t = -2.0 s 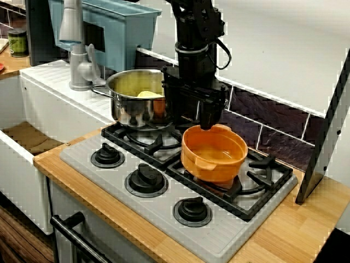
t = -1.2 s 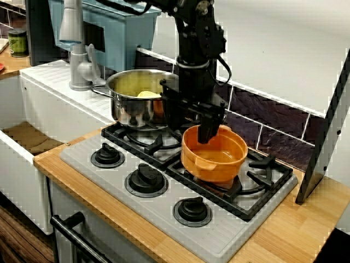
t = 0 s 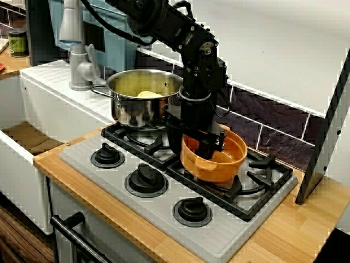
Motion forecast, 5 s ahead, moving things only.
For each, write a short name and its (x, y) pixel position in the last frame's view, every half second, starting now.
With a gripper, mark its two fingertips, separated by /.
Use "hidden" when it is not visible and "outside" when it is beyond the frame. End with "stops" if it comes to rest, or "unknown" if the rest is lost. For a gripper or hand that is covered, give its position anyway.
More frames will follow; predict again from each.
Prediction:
orange casserole dish: (214, 153) (225, 147) (236, 137) (245, 120) (244, 109) (247, 108) (250, 107) (252, 108) (253, 121) (254, 132) (251, 138)
black robot gripper: (176, 152)/(202, 162) (190, 143)/(206, 149) (203, 130)/(212, 134) (211, 113)/(221, 117) (211, 102)/(221, 106) (214, 100)/(224, 104) (217, 99)/(228, 103) (219, 101)/(230, 105) (220, 115)/(231, 119) (219, 127)/(231, 131) (211, 130)/(229, 136)

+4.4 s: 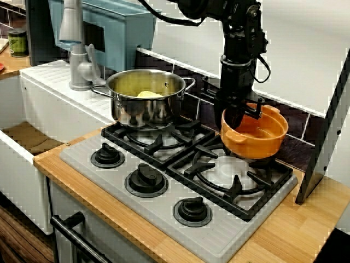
orange casserole dish: (254, 131) (252, 137) (249, 143) (247, 148) (244, 147) stops
black robot gripper: (221, 126)/(231, 130) (212, 129)/(229, 135) (204, 133)/(228, 141) (196, 134)/(226, 144) (192, 128)/(221, 139) (183, 113)/(213, 122) (171, 92)/(203, 97) (156, 75)/(190, 76) (128, 71)/(164, 69) (121, 72)/(157, 69) (127, 77)/(162, 73)

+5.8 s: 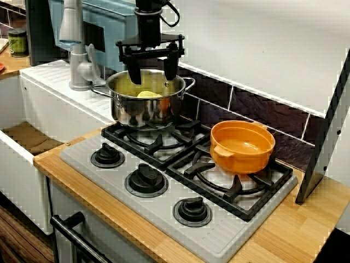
black robot gripper: (137, 84)/(170, 81) (137, 87)/(170, 83) (137, 91)/(170, 86) (135, 94)/(167, 88) (135, 98)/(165, 91) (138, 102)/(165, 95) (142, 105)/(167, 98) (142, 107)/(168, 99) (142, 109)/(168, 101) stops

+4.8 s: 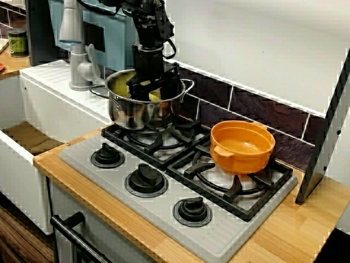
yellow corn cob: (151, 102) (148, 103) (147, 99) (148, 93) (152, 88) (160, 80) (167, 70) (176, 65) (194, 81) (212, 91) (226, 110)
black robot gripper: (143, 111)/(168, 102) (139, 111)/(163, 103) (138, 106)/(161, 99) (138, 101)/(161, 93) (141, 97)/(164, 88) (148, 88)/(172, 80) (155, 77)/(180, 69) (163, 71)/(190, 65) (179, 88)/(208, 83) (197, 98)/(227, 95) (211, 115)/(241, 114)

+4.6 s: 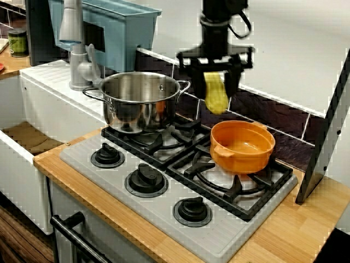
orange casserole dish: (242, 147) (243, 147) (243, 146) (239, 146) (236, 146) stops
yellow corn cob: (215, 92) (229, 114) (242, 136) (236, 137) (233, 138) stops
black robot gripper: (201, 99)/(230, 96) (214, 120)/(244, 119) (227, 141)/(257, 141) (219, 143)/(253, 144) (211, 138)/(249, 139) (204, 123)/(243, 122) (194, 104)/(231, 105) (184, 84)/(218, 87) (190, 75)/(218, 81) (198, 71)/(223, 79) (198, 79)/(223, 88)

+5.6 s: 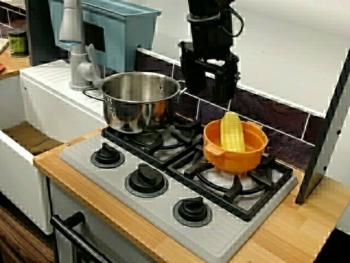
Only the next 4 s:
black robot gripper: (195, 94)/(221, 104) (187, 100)/(215, 108) (181, 105)/(212, 112) (181, 109)/(213, 116) (181, 114)/(213, 121) (180, 118)/(213, 125) (179, 123)/(213, 129) (181, 129)/(214, 134) (182, 133)/(215, 138)

